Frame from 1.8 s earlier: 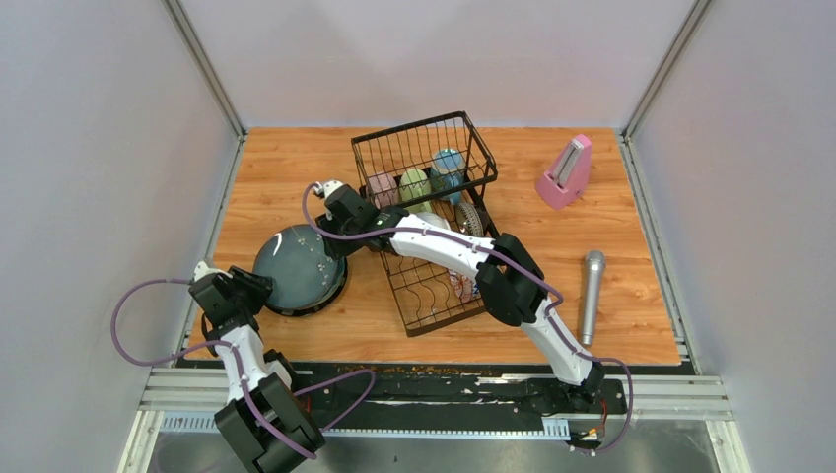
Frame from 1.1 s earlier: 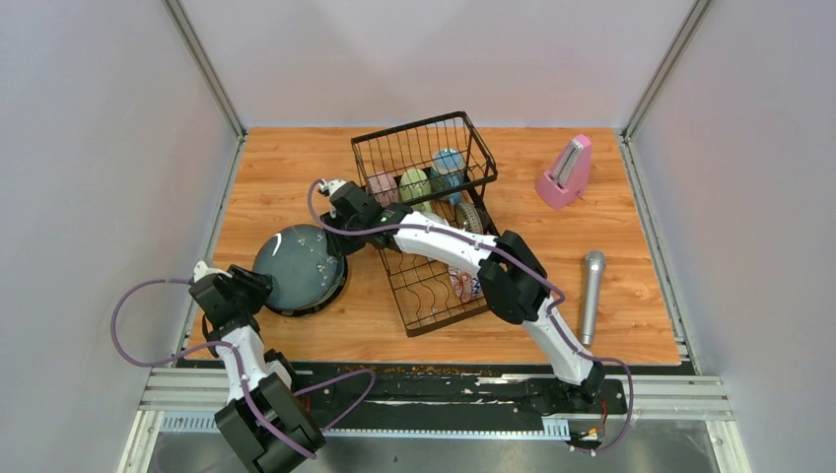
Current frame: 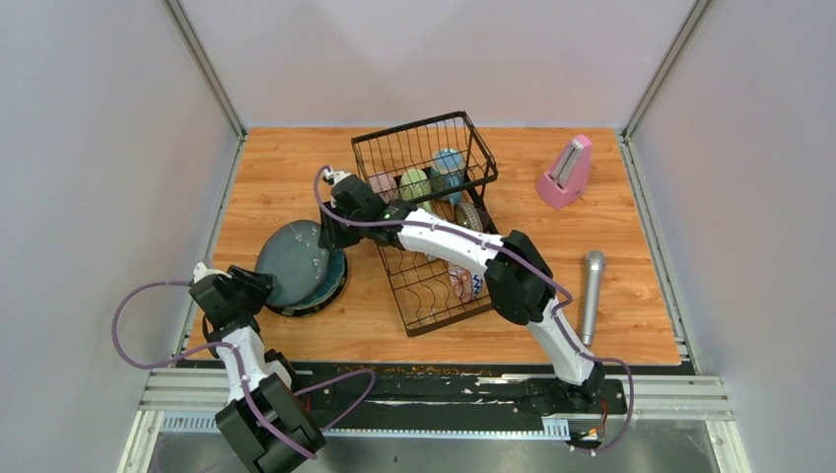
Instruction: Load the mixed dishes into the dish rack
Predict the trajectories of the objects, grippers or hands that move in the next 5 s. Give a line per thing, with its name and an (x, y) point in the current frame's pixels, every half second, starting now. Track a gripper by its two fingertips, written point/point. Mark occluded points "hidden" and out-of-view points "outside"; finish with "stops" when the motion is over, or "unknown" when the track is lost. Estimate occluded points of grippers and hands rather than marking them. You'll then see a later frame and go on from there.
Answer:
dark grey-blue speckled plate: (293, 264) (295, 261) (294, 264) (290, 258) (297, 261) (317, 257) (348, 266) (378, 269) (398, 262) (418, 255) (422, 254)
left gripper: (274, 276)/(270, 287) (276, 276)/(272, 287) (287, 268)/(278, 284) (280, 256)/(271, 271) (278, 250)/(269, 267) (288, 227)/(276, 252) (307, 215)/(287, 247) (331, 224)/(310, 250) (355, 235)/(341, 252) (378, 247)/(373, 253) (384, 249)/(380, 254)
right gripper: (319, 243)/(328, 251) (319, 252)/(328, 256) (316, 253)/(327, 256) (316, 245)/(326, 250) (322, 247)/(331, 252) (343, 242)/(351, 249) (375, 251)/(383, 257) (407, 254)/(414, 260) (427, 249)/(434, 256) (448, 245)/(453, 252) (446, 244)/(451, 251)

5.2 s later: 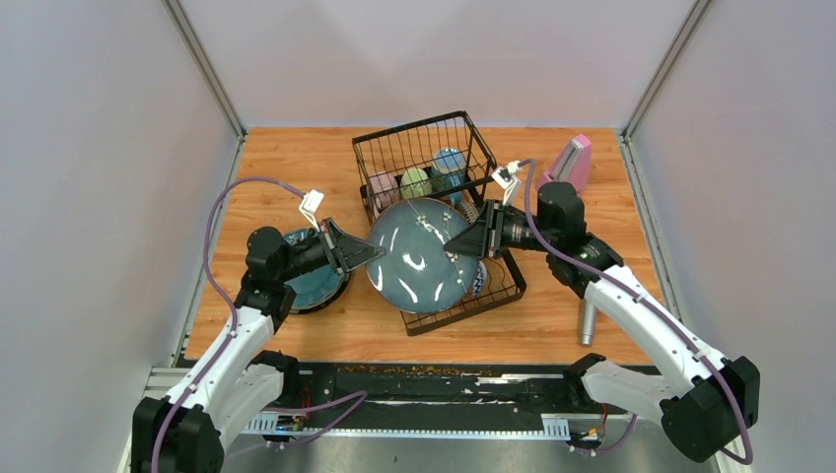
dark grey-blue speckled plate: (422, 255) (422, 257) (433, 259) (466, 212) (503, 150) (491, 132) (464, 128) (461, 120) (471, 102) (465, 115) (458, 125)
left gripper: (385, 250)/(381, 255) (385, 250)/(381, 255) (387, 248)/(381, 257) (364, 250)/(359, 266) (334, 254)/(331, 276) (326, 255)/(324, 279) (325, 256)/(324, 279) (327, 257)/(325, 280) (332, 258)/(327, 281) stops
right gripper: (444, 244)/(449, 251) (443, 249)/(449, 255) (455, 253)/(462, 259) (487, 211)/(493, 226) (524, 158)/(528, 183) (502, 134)/(509, 151) (462, 119)/(473, 122) (456, 111)/(468, 111) (468, 99)/(480, 99) (464, 107)/(476, 107) (457, 114)/(469, 114)

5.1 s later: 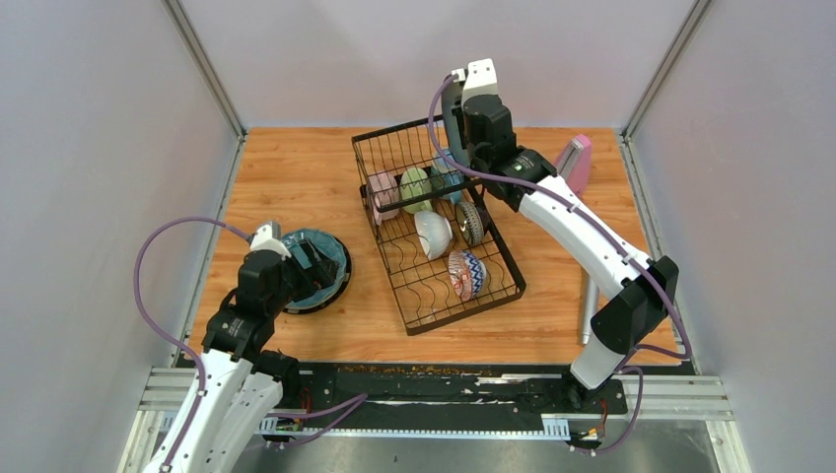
dark grey-blue speckled plate: (457, 127) (461, 125) (461, 125) (461, 125) (461, 125) (462, 125) (471, 123) (484, 121) stops
black wire dish rack: (438, 223) (438, 223) (438, 223) (438, 223) (438, 223) (438, 223) (447, 220) (457, 217) stops
left gripper: (334, 260)/(329, 282) (333, 263)/(328, 284) (329, 264)/(327, 285) (334, 228)/(342, 258) (344, 191)/(363, 229) (352, 187)/(374, 220) (361, 184)/(385, 215) (373, 175)/(396, 209) (369, 177)/(395, 210) (325, 195)/(356, 227) (247, 227)/(284, 256)
right gripper: (456, 115)/(468, 115) (451, 112)/(480, 112) (456, 142)/(484, 158) (454, 200)/(483, 227) (466, 228)/(495, 256) (478, 235)/(503, 264) (474, 237)/(499, 265) (471, 239)/(494, 264) (463, 240)/(487, 264) (428, 244)/(447, 271) (351, 242)/(356, 285)

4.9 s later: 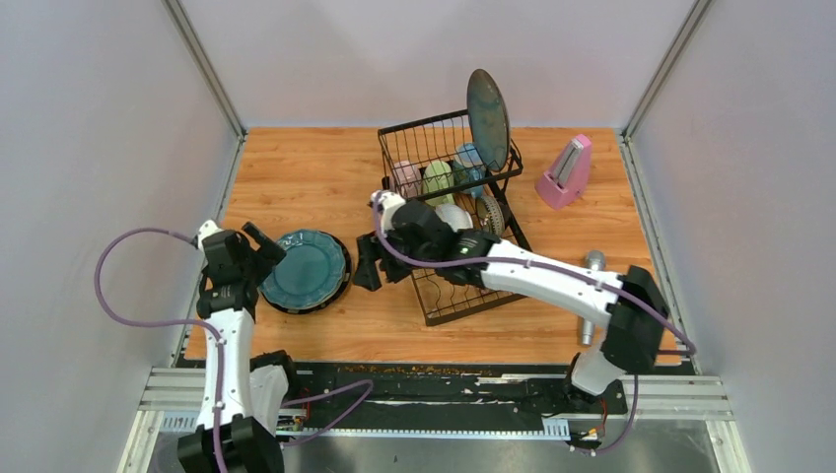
teal scalloped plate: (306, 269) (306, 269) (306, 269) (308, 265) (310, 261) (312, 255) (315, 252) (311, 247) (310, 243) (308, 241) (305, 238)
left gripper: (248, 223)/(285, 253) (245, 237)/(283, 262) (243, 251)/(282, 272) (258, 261)/(282, 278) (280, 272)/(282, 283) (290, 273)/(283, 283) (292, 273)/(285, 284) (294, 273)/(286, 284) (296, 273)/(288, 284) stops
right gripper: (359, 243)/(362, 287) (324, 240)/(337, 279) (307, 229)/(323, 266) (321, 231)/(332, 260) (333, 241)/(342, 257) (339, 238)/(347, 252) (341, 238)/(347, 248) (337, 230)/(345, 238) (331, 227)/(340, 233) (325, 224)/(335, 231) (318, 219)/(328, 227)

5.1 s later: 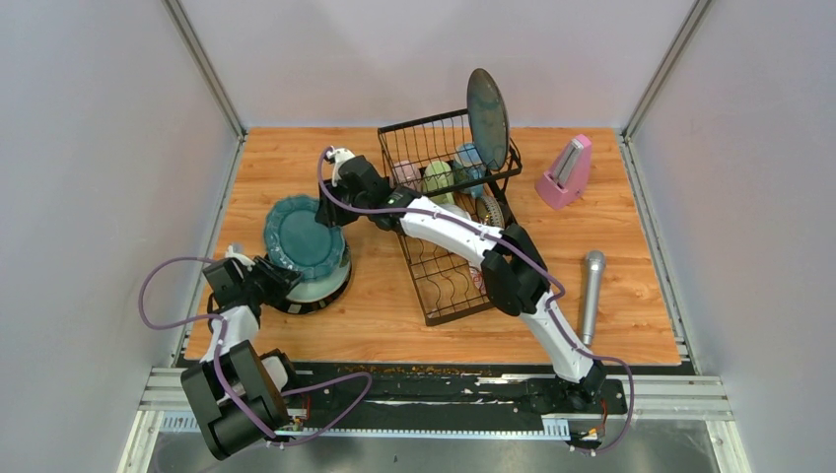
teal scalloped plate: (304, 238) (296, 241) (297, 245) (304, 256) (312, 273) (324, 271) (347, 267) (375, 262) (404, 240) (411, 241) (414, 244)
left gripper: (302, 274)/(293, 285) (310, 278)/(299, 290) (311, 275)/(299, 288) (307, 264)/(294, 280) (301, 251)/(287, 271) (297, 246)/(283, 268) (307, 239)/(289, 265) (322, 230)/(298, 261) (352, 235)/(331, 255) (373, 236)/(364, 245) (383, 237)/(377, 243)
right gripper: (316, 218)/(327, 226) (302, 219)/(315, 228) (307, 226)/(319, 235) (318, 237)/(329, 246) (325, 250)/(337, 259) (337, 249)/(348, 258) (363, 244)/(373, 252) (395, 239)/(404, 245) (429, 220)/(435, 227) (434, 222)/(441, 229) (434, 229)/(441, 236)

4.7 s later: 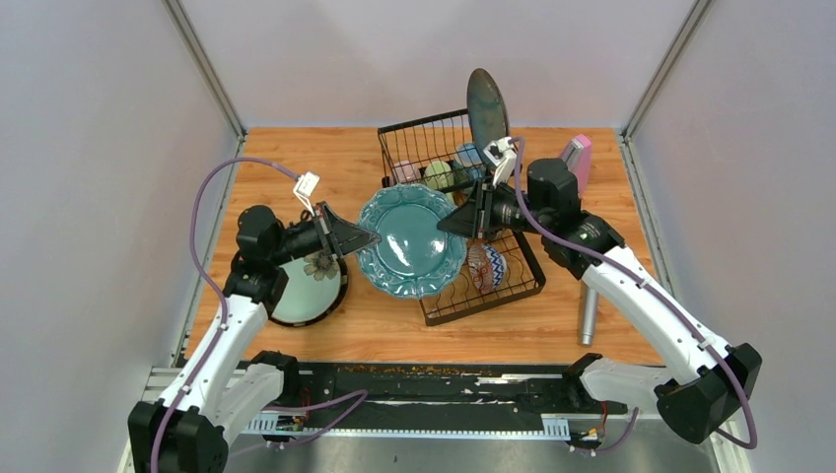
teal scalloped plate: (413, 242) (415, 245) (426, 237) (444, 219) (490, 133) (484, 101) (471, 112) (461, 122) stops
left gripper: (380, 236)/(375, 242) (384, 237)/(379, 244) (382, 235)/(369, 249) (375, 230)/(349, 256) (293, 222)/(322, 260) (292, 226)/(321, 265) stops
right gripper: (436, 223)/(443, 230) (434, 233)/(440, 239) (442, 228)/(450, 235) (460, 211)/(469, 221) (506, 133)/(517, 165) (494, 96)/(505, 110) (472, 102)/(484, 109) (455, 109)/(468, 111) (451, 112)/(465, 113) (453, 108)/(476, 111) (457, 107)/(487, 113)

